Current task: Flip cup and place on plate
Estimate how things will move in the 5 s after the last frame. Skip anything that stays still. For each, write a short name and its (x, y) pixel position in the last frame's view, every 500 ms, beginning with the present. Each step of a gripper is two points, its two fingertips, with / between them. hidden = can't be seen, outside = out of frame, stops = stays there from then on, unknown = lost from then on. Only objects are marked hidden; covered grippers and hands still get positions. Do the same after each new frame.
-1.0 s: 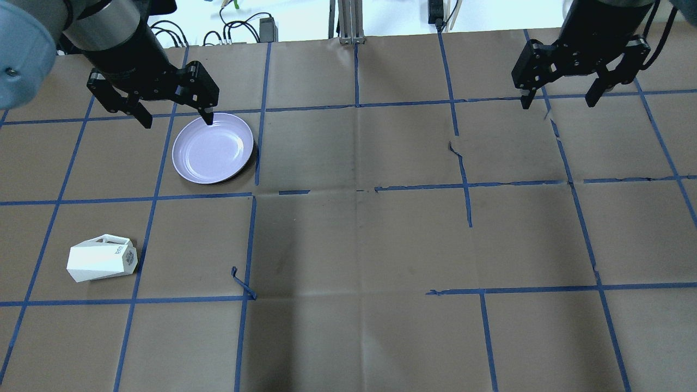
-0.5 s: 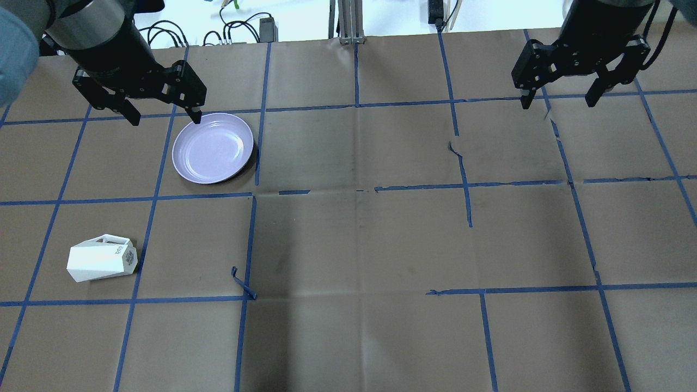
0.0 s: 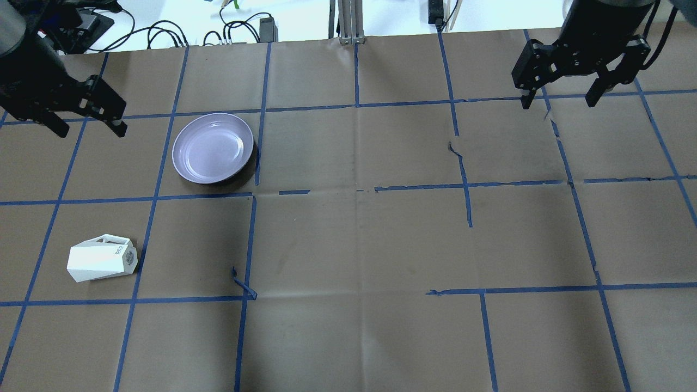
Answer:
white faceted cup: (102, 258) (102, 258) (102, 258) (102, 258) (103, 258) (103, 256) (97, 242) (79, 195) (106, 157) (156, 140) (187, 139)
robot's left gripper: (60, 137)/(114, 137) outside/(40, 188) (13, 226)/(33, 220) (50, 245)/(55, 237) (73, 260)/(70, 251) (86, 250)/(83, 247) (78, 236)/(77, 235) (57, 190)/(57, 189) (107, 140)/(108, 140) (171, 122)/(172, 123) (197, 135)/(198, 136)

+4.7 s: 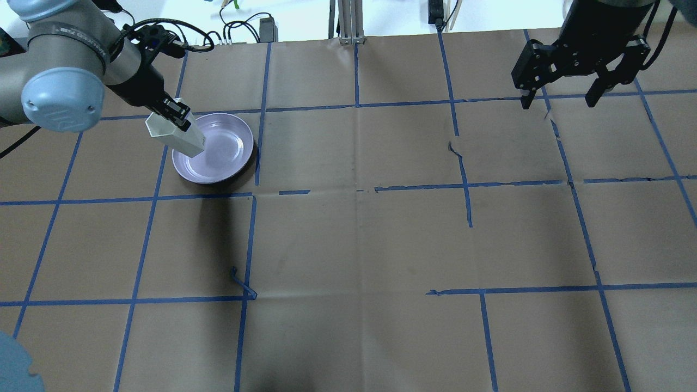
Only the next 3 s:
white faceted cup: (175, 133) (194, 143) (206, 147) stops
robot's left gripper: (184, 126)/(185, 127) (206, 139)/(207, 139) (211, 136)/(217, 139) (183, 121)/(218, 132) (162, 125)/(210, 128) (147, 137)/(203, 137) (146, 126)/(203, 124)

